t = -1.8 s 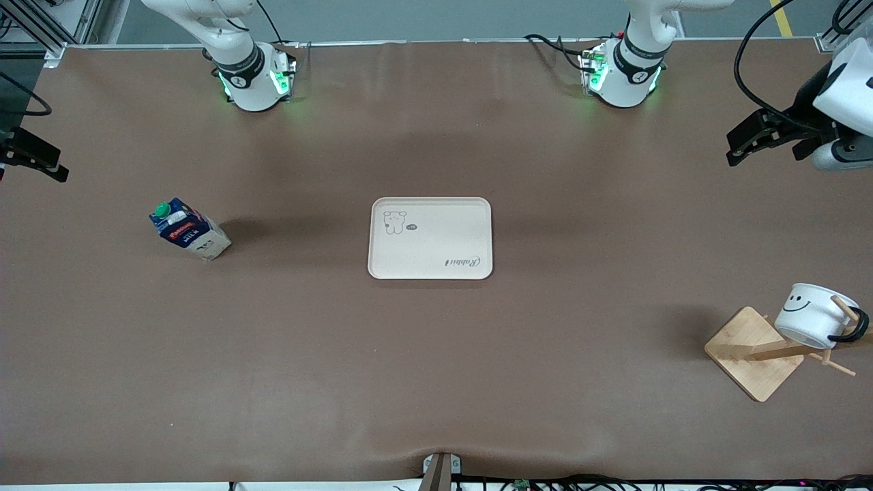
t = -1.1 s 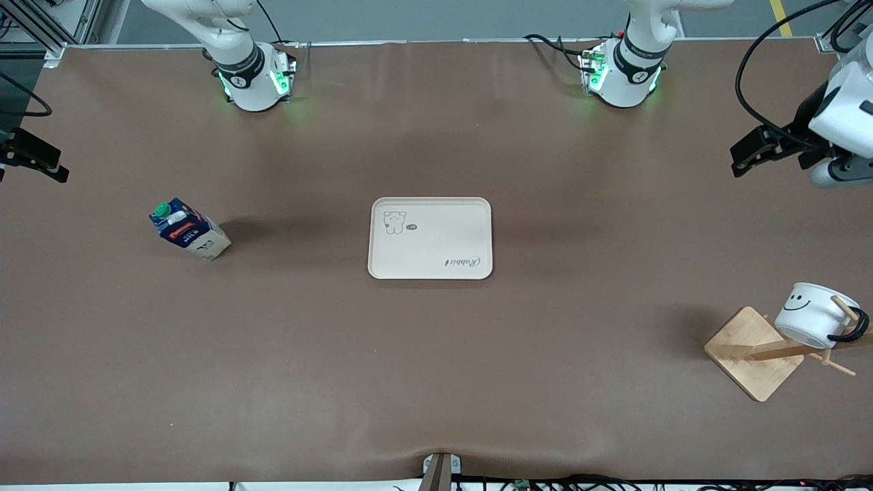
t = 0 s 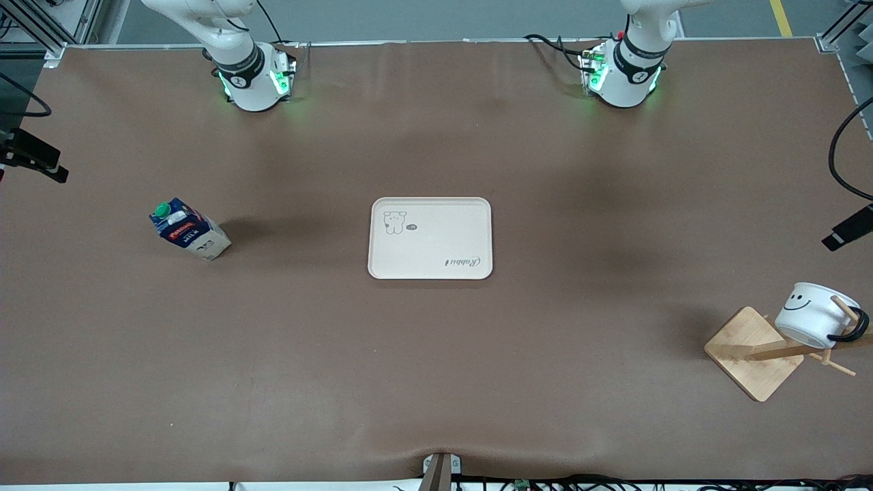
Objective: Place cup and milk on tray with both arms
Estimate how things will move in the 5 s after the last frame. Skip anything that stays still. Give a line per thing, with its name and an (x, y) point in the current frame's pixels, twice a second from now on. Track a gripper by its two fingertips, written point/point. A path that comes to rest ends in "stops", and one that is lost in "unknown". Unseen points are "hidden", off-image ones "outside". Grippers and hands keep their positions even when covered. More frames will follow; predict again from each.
white smiley mug: (818, 315) (818, 315) (818, 315) (819, 315) (820, 317) (821, 318) (817, 314) (813, 309) (806, 303) (793, 296) (761, 292)
robot's left gripper: (830, 247)/(870, 228) (822, 260)/(849, 240) (806, 272)/(838, 256) (817, 275)/(852, 262) (793, 293)/(823, 284) (797, 295)/(807, 292) (786, 301)/(789, 300) (780, 296)/(784, 295) (776, 282)/(779, 281) (762, 276)/(765, 275) (731, 273)/(734, 272)
robot's right gripper: (3, 177)/(64, 178) (3, 177)/(64, 178) (4, 178)/(65, 179) (5, 179)/(65, 179) (9, 182)/(68, 182) (9, 183)/(68, 183) (14, 186)/(72, 187) (22, 190)/(79, 190) (61, 220)/(112, 219) (67, 240)/(114, 242) (95, 227)/(131, 242)

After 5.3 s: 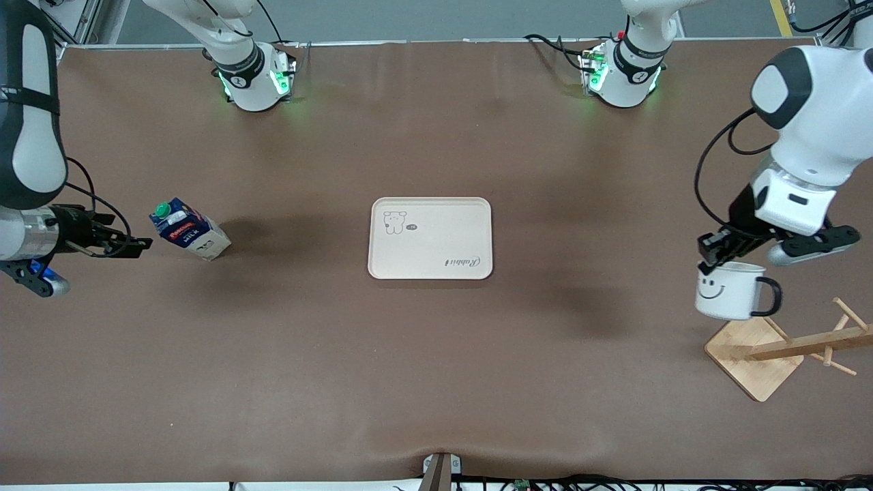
blue and white milk carton: (191, 229) (191, 229) (191, 229) (187, 228) (182, 230) (180, 240) (233, 254) (319, 232) (373, 222) (389, 222) (394, 221)
white smiley mug: (733, 291) (645, 267) (557, 243) (501, 219) (474, 208) (467, 209) stops
robot's left gripper: (705, 272)/(709, 271) (629, 255)/(632, 254) (535, 225)/(538, 224) (470, 202)/(473, 200) (452, 205)/(455, 203) (446, 210)/(449, 208) (448, 213)/(452, 211) (438, 232)/(463, 215) (487, 265)/(524, 247) (585, 287)/(627, 271) (661, 259)/(711, 243)
robot's right gripper: (113, 220)/(147, 242) (140, 210)/(170, 232) (153, 197)/(180, 221) (159, 207)/(177, 225) (132, 205)/(151, 219) (140, 222)/(164, 229) (199, 243)/(226, 246) (290, 222)/(315, 225) (356, 208)/(380, 210) (365, 210)/(389, 211) (366, 211)/(399, 212)

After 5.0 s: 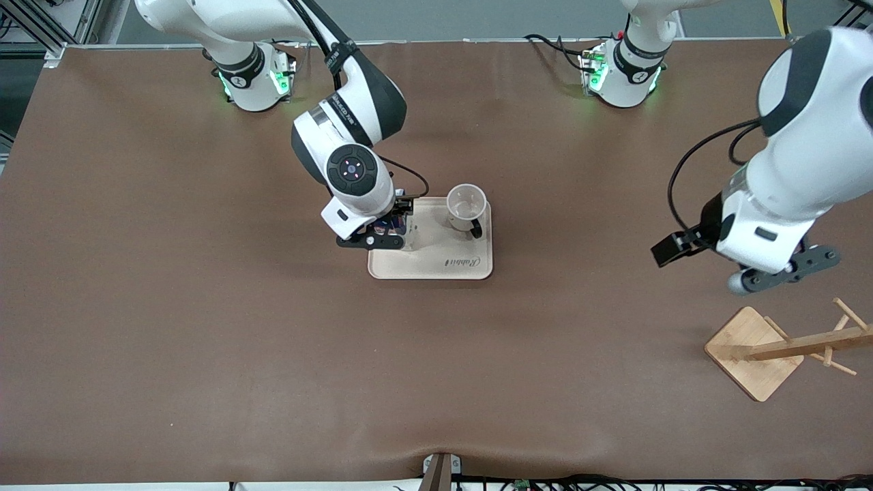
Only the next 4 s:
robot's left gripper: (659, 261)/(708, 245) (716, 218)/(776, 209) (757, 177)/(819, 172) (754, 154)/(816, 148) (753, 154)/(815, 147) (758, 152)/(821, 145) (758, 153)/(821, 147) (748, 149)/(810, 143) (743, 145)/(804, 140)
robot's right gripper: (367, 211)/(398, 212) (360, 213)/(400, 214) (364, 213)/(404, 216) (341, 218)/(386, 224) (240, 229)/(286, 242) (125, 228)/(174, 229) (98, 178)/(147, 177) (42, 178)/(93, 180) (34, 180)/(85, 183)

